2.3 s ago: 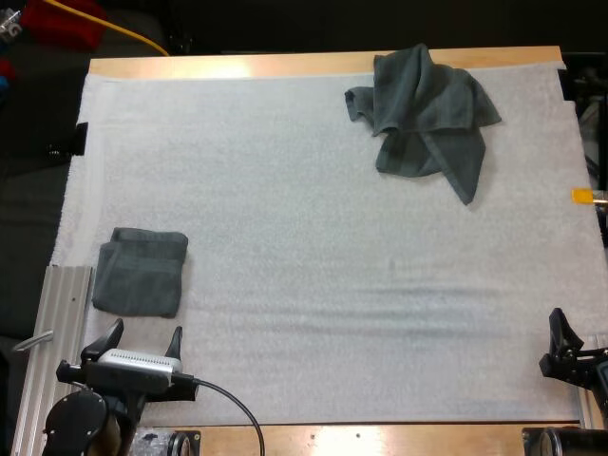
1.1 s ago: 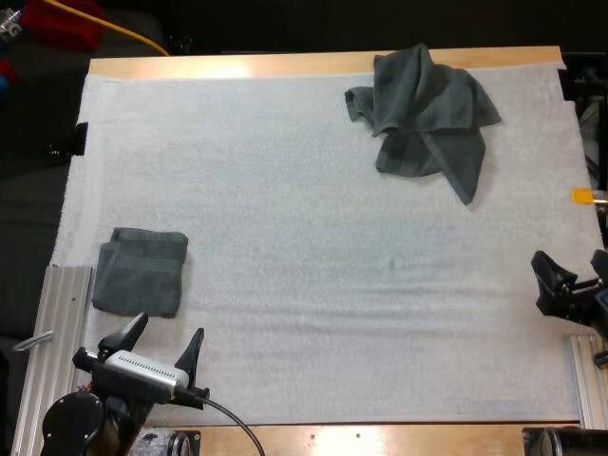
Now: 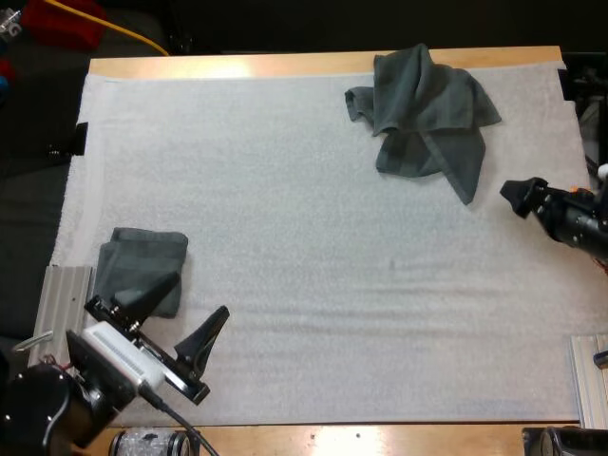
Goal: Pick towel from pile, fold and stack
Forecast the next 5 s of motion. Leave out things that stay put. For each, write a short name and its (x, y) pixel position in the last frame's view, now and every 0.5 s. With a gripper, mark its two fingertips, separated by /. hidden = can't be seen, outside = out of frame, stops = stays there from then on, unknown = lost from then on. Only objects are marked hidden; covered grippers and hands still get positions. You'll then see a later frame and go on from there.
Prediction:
gray towel: (444, 141) (444, 141) (444, 141) (444, 141) (443, 140) (442, 135) (442, 130) (476, 123) (447, 129) (420, 204) (398, 244)
crumpled gray towel: (411, 95) (411, 95) (411, 95) (411, 95) (411, 95) (410, 95) (408, 96) (412, 109) stops
robot's left gripper: (181, 281)/(222, 315) (197, 260)/(232, 292) (201, 267)/(235, 298) stops
robot's right gripper: (507, 193)/(552, 200) (476, 168)/(512, 183) (469, 164)/(501, 183) (459, 162)/(490, 180) (444, 175)/(455, 180) (453, 175)/(453, 175) (468, 136)/(468, 136) (478, 65)/(479, 65) (480, 63)/(481, 63) (421, 151)/(422, 151) (367, 225)/(368, 224)

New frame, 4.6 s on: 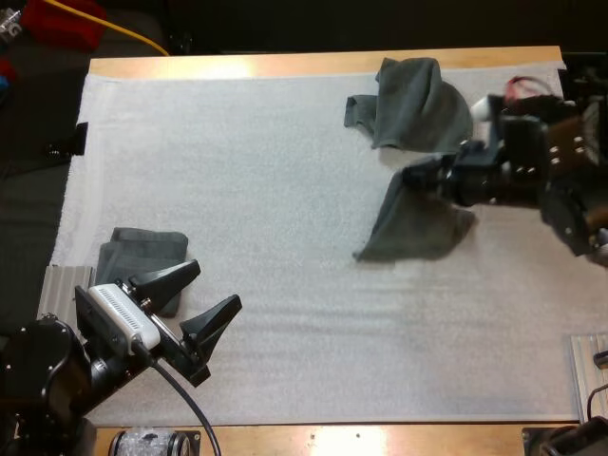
gray towel: (414, 219) (394, 251) (373, 273) (350, 258) (329, 245) (320, 239) stops
robot's left gripper: (202, 269)/(235, 299) (202, 269)/(235, 299) (202, 269)/(235, 299) (202, 269)/(235, 299) (202, 269)/(235, 299) (202, 269)/(235, 299) (203, 272)/(236, 301) (209, 304)/(241, 324) (195, 322)/(231, 330) (194, 325)/(231, 332) (195, 333)/(231, 339)
robot's right gripper: (408, 166)/(409, 166) (359, 234)/(359, 233) (325, 285)/(326, 285) (275, 240)/(275, 240) (246, 200)/(254, 196) (238, 208)/(272, 183) (301, 213)/(342, 184) (372, 212)/(420, 184) (437, 182)/(488, 165) (444, 214)/(486, 212) (420, 215)/(455, 222)

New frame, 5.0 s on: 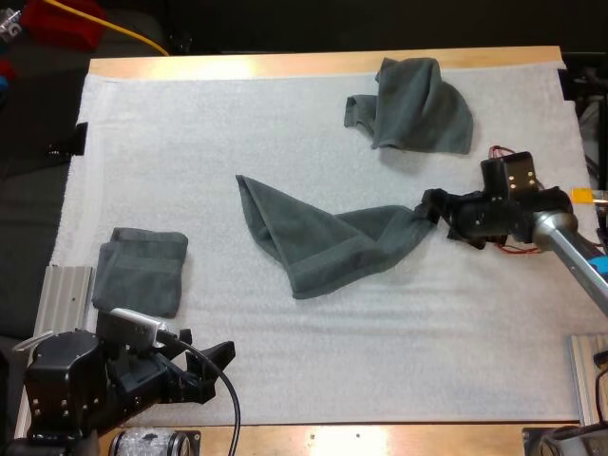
gray towel: (320, 239) (320, 239) (320, 239) (321, 242) (338, 255) (347, 261) (348, 261) (348, 261) (348, 261) (349, 261) (358, 257)
robot's left gripper: (195, 333)/(231, 339) (195, 333)/(231, 339) (195, 333)/(231, 339) (195, 333)/(231, 339) (213, 335)/(245, 335) (258, 317)/(287, 319) (295, 305)/(325, 306) (307, 294)/(336, 293) (319, 288)/(344, 284) (331, 293)/(335, 292) (338, 274)/(338, 274)
robot's right gripper: (420, 215)/(455, 222) (411, 218)/(442, 227) (410, 214)/(433, 222) (422, 220)/(423, 221) (444, 264)/(446, 264) (450, 277)/(451, 277) (449, 276)/(452, 276) (449, 275)/(452, 275) (448, 273)/(452, 273) (448, 272)/(451, 272) (448, 245)/(452, 244)

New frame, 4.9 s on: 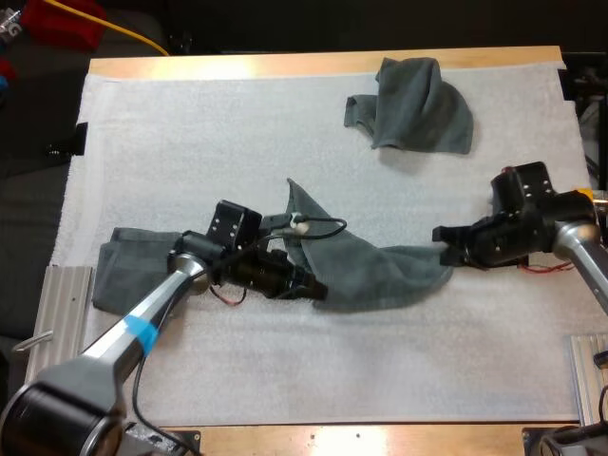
gray towel: (354, 261) (374, 241) (374, 241) (353, 278) (345, 322) (340, 311) (336, 301) (333, 287) (331, 274) (332, 261) (334, 260)
robot's left gripper: (336, 285)/(336, 285) (346, 232)/(346, 232) (315, 238)/(315, 238) (282, 271)/(282, 271) (269, 318)/(269, 318) (274, 312)/(274, 312) (285, 271)/(285, 271) (282, 243)/(282, 243) (269, 216)/(269, 216) (267, 187)/(267, 187) (249, 187)/(277, 171)
robot's right gripper: (448, 256)/(451, 256) (450, 205)/(454, 204) (453, 198)/(455, 198) (439, 234)/(441, 233) (440, 293)/(442, 293) (432, 301)/(434, 300) (410, 254)/(412, 253) (409, 223)/(410, 223) (401, 200)/(403, 200) (391, 182)/(393, 182) (373, 159)/(404, 164)

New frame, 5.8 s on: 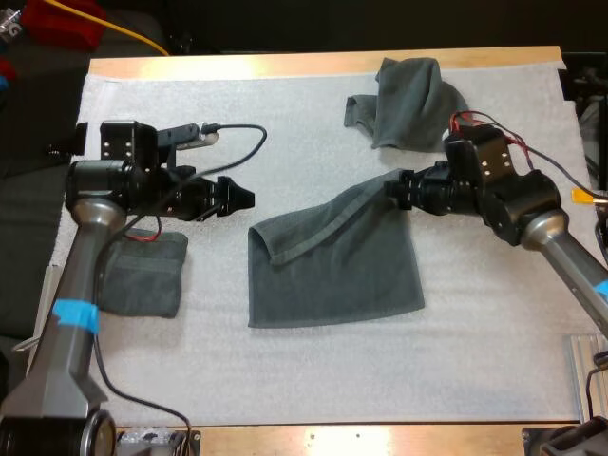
gray towel: (337, 258) (337, 258) (337, 258) (337, 258) (337, 258) (337, 258) (337, 258) (337, 258) (337, 257) (334, 252) (330, 247)
robot's left gripper: (232, 191)/(261, 181) (202, 202)/(238, 198) (185, 228)/(226, 228) (196, 238)/(240, 244) (196, 238)/(239, 243) (195, 241)/(239, 246) (195, 243)/(239, 249) stops
robot's right gripper: (390, 188)/(424, 178) (409, 206)/(429, 198) (398, 230)/(398, 230) (374, 243)/(374, 243) (351, 239)/(352, 239) (340, 241)/(340, 241) (333, 241)/(334, 240) (331, 236)/(331, 236) (329, 237)/(329, 237) (316, 216)/(316, 216) (295, 175)/(296, 174)

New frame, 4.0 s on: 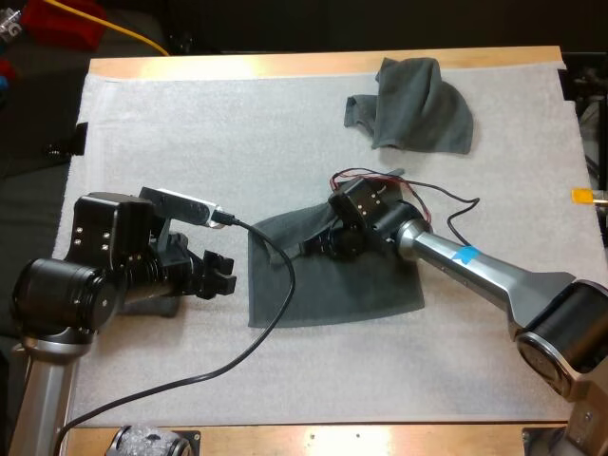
gray towel: (337, 257) (334, 252) (330, 247) stops
robot's left gripper: (195, 243)/(239, 249) (195, 243)/(239, 249) (194, 248)/(238, 253) (194, 248)/(238, 253) (194, 248)/(238, 253) (197, 248)/(240, 254) (199, 272)/(242, 277) (202, 293)/(244, 296) (204, 307)/(245, 309) stops
robot's right gripper: (329, 237)/(329, 237) (316, 216)/(316, 216) (295, 175)/(296, 174) (277, 166)/(306, 150) (298, 158)/(331, 136) (350, 194)/(385, 169) (401, 252)/(438, 231) (433, 292)/(472, 275) (442, 285)/(479, 278) (425, 293)/(453, 292) (414, 297)/(441, 299)

